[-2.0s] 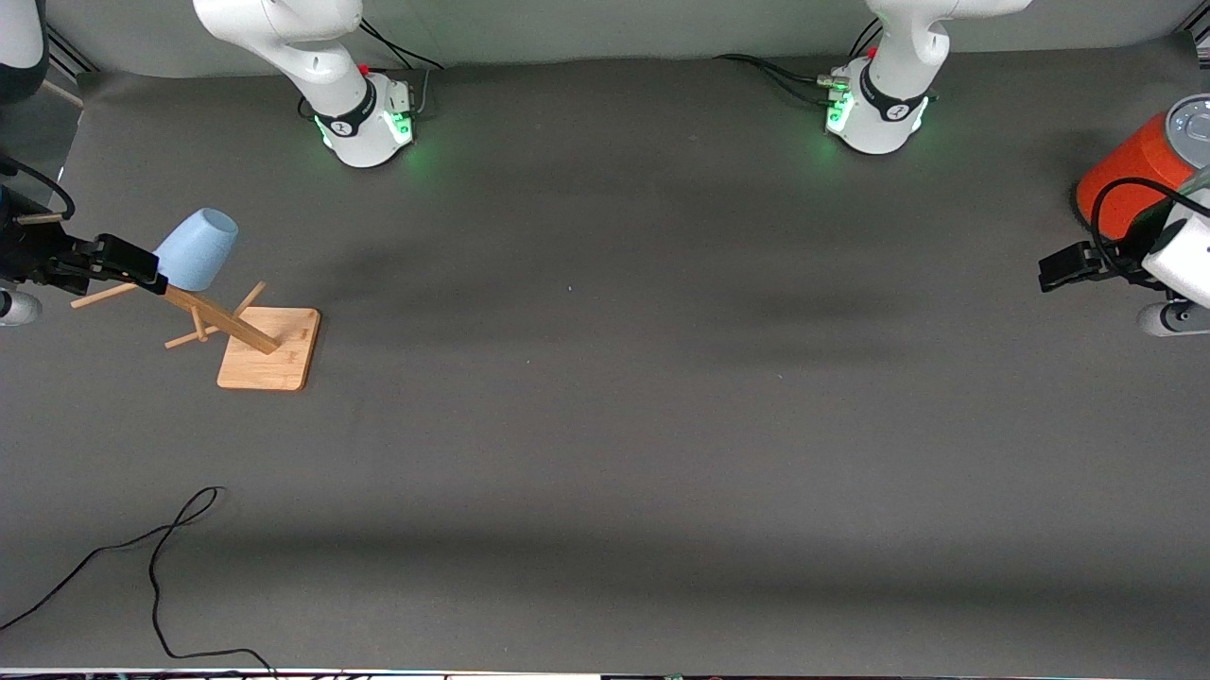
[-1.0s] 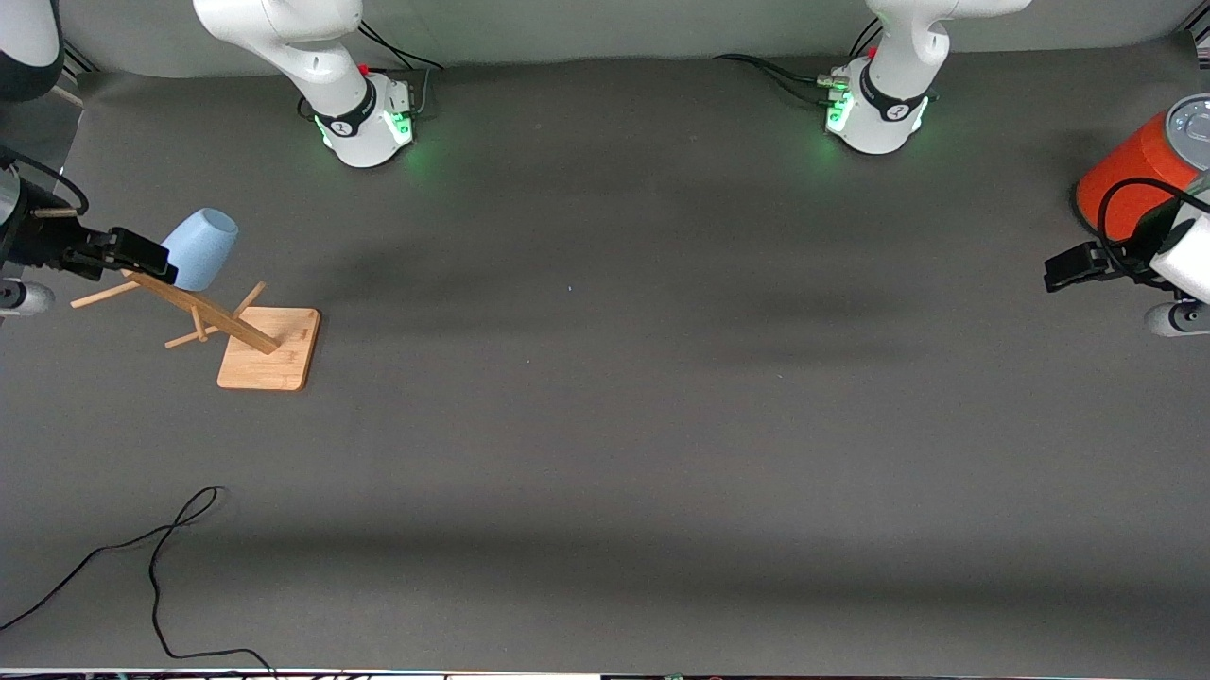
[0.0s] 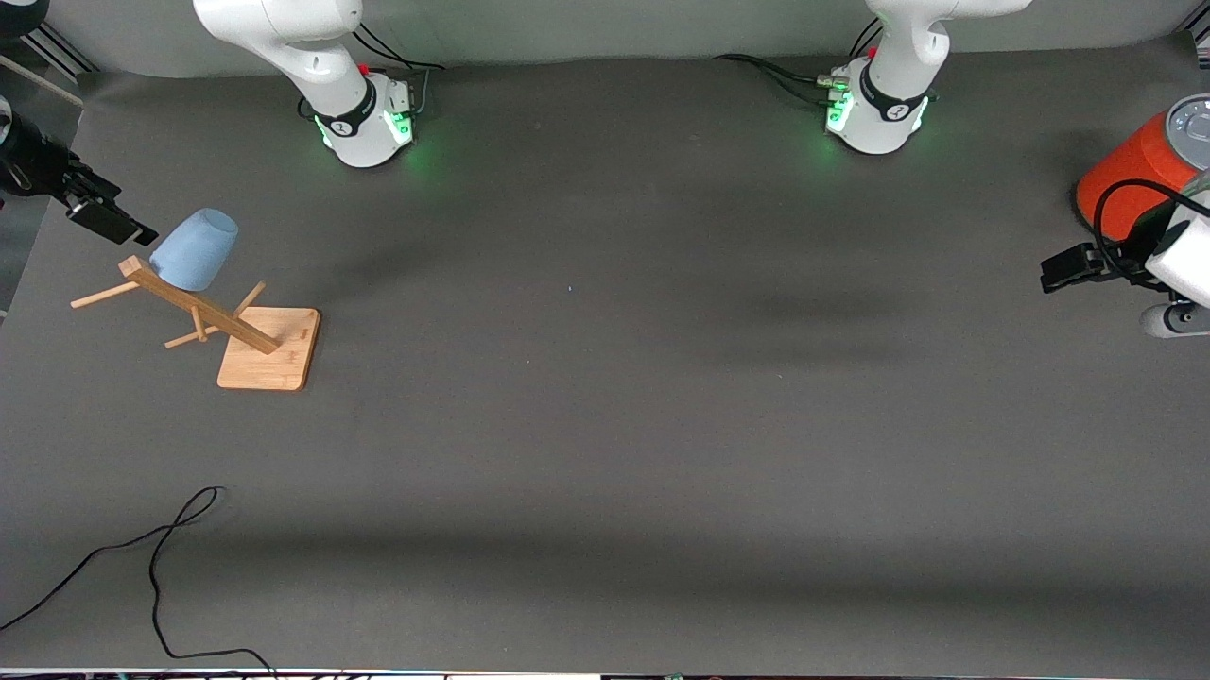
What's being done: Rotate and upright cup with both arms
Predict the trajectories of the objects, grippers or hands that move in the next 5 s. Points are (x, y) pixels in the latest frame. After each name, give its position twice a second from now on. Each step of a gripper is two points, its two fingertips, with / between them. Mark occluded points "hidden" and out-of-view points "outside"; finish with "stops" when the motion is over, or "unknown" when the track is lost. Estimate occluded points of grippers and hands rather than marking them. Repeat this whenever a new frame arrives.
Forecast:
light blue cup: (195, 249) (195, 249) (197, 249) (199, 250) (204, 243) (239, 195) (349, 175) (484, 216) (622, 276) (688, 313) (696, 323)
robot's left gripper: (1048, 285)/(1129, 278) (1046, 286)/(1127, 278) (1045, 286)/(1126, 279) (1047, 286)/(1127, 279) (1047, 286)/(1127, 279) (1047, 286)/(1127, 279) (1047, 287)/(1127, 279) (1046, 286)/(1126, 279) (1045, 286)/(1125, 279) (1043, 286)/(1122, 278) (1080, 282)/(1160, 277)
robot's right gripper: (117, 197)/(151, 238) (154, 232)/(179, 274) (179, 238)/(204, 279) (189, 240)/(212, 277) (192, 239)/(213, 272) (228, 190)/(251, 225) (329, 155)/(347, 195) (521, 200)/(532, 246) (649, 265)/(653, 305) (675, 301)/(678, 336) (676, 305)/(679, 346)

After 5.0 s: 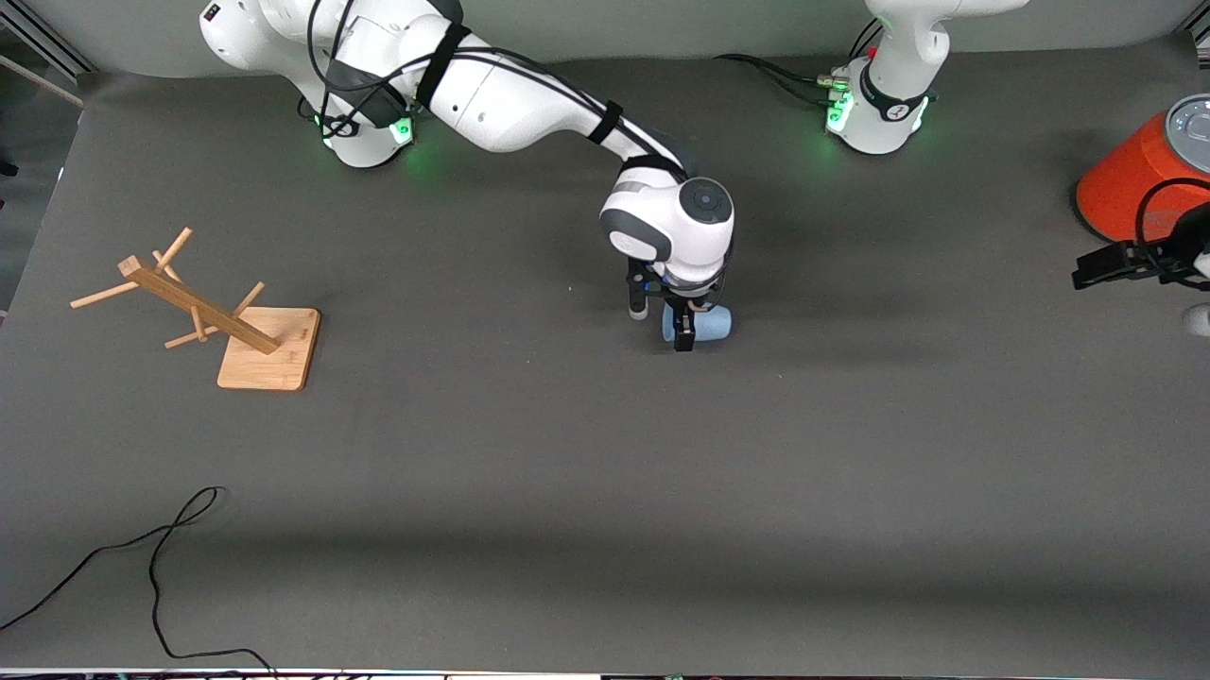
light blue cup: (696, 323) (696, 329) (698, 339) (699, 349) (706, 364) (712, 376) stops
robot's left gripper: (1078, 282)/(1157, 277) (1088, 280)/(1168, 276) (1089, 280)/(1168, 277) (1086, 276)/(1164, 272) (1009, 279)/(1086, 272) (851, 298)/(924, 280) (707, 343)/(771, 315) (647, 390)/(707, 370) (651, 386)/(703, 385) (666, 381)/(710, 391) (679, 383)/(713, 395)
robot's right gripper: (677, 305)/(679, 345) (677, 310)/(679, 352) (678, 295)/(679, 340) (623, 227)/(630, 283) (413, 241)/(445, 303) (207, 259)/(262, 307) (78, 303)/(148, 323) (70, 320)/(143, 323) (62, 320)/(133, 324) (73, 322)/(145, 324) (75, 324)/(147, 326)

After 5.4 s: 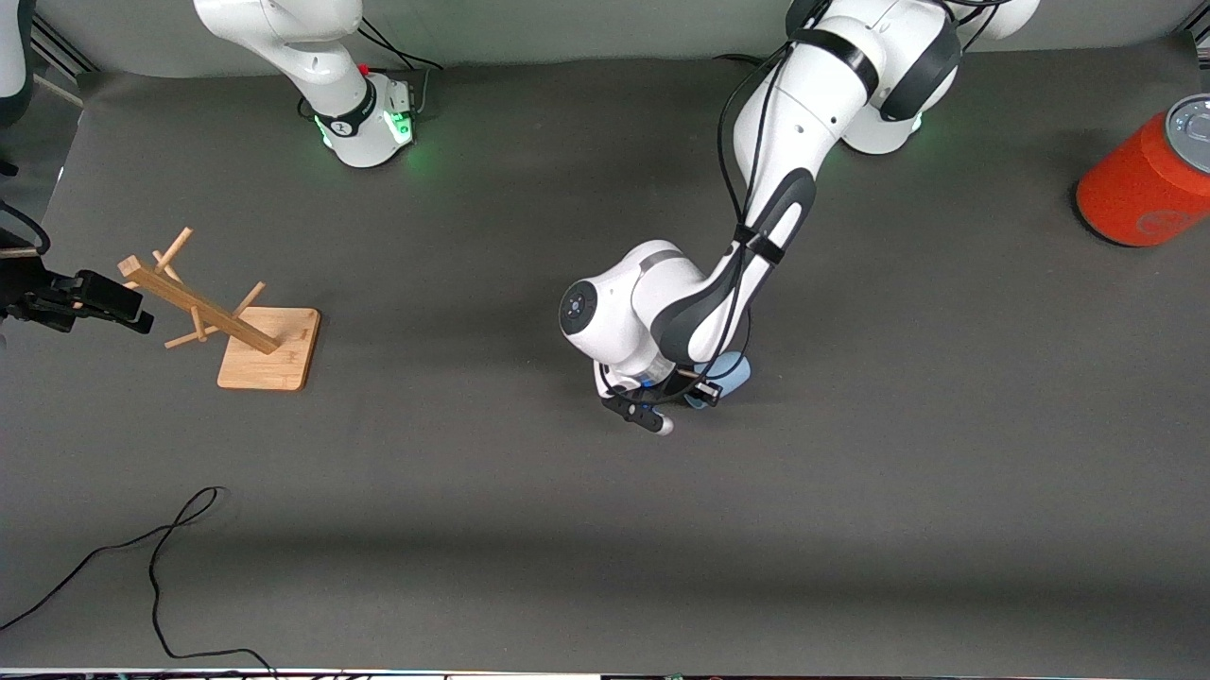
light blue cup: (715, 380) (724, 369) (733, 359) (742, 348) (713, 369) (697, 384) (684, 379) stops
robot's left gripper: (710, 397)/(716, 400) (716, 396)/(720, 398) (768, 369)/(774, 369) (772, 352)/(778, 351) (735, 373)/(740, 371) (716, 386)/(720, 384) (704, 381)/(708, 379) (690, 385)/(716, 375) (679, 380)/(729, 359) (776, 392)/(838, 370) (921, 384)/(993, 363)

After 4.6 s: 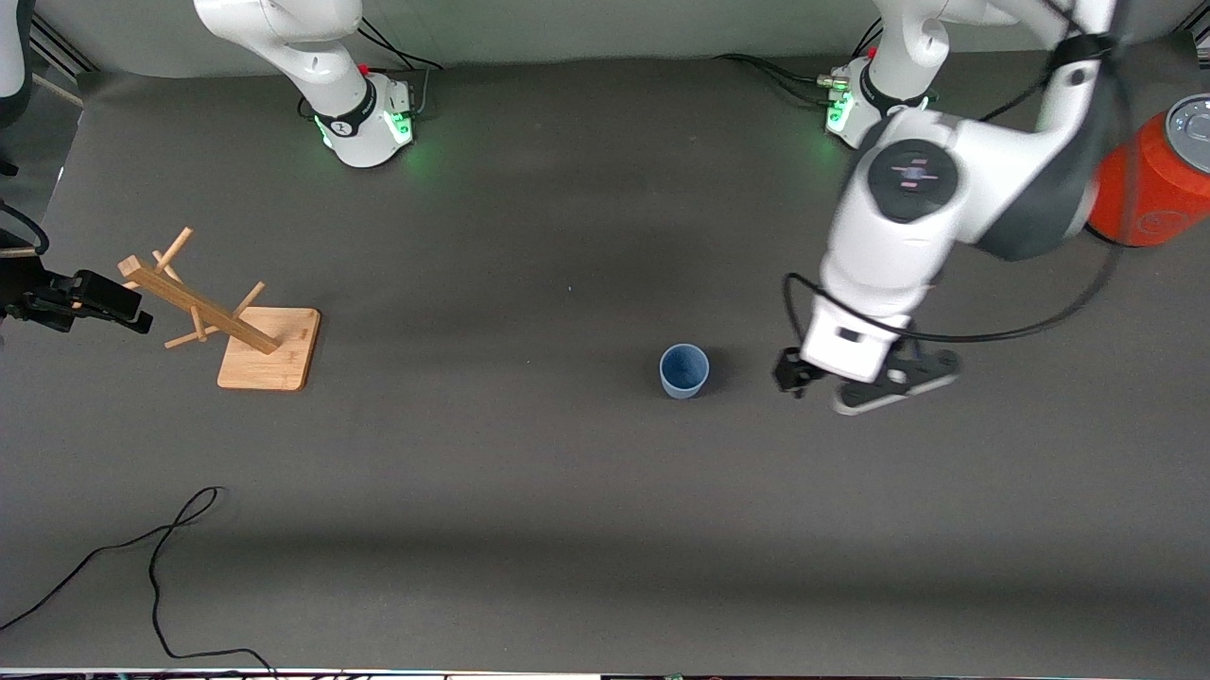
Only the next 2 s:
robot's left gripper: (803, 392)/(869, 370) (940, 382)/(1013, 361) (1021, 369)/(1098, 349) (1087, 327)/(1165, 309) (1058, 317)/(1136, 303)

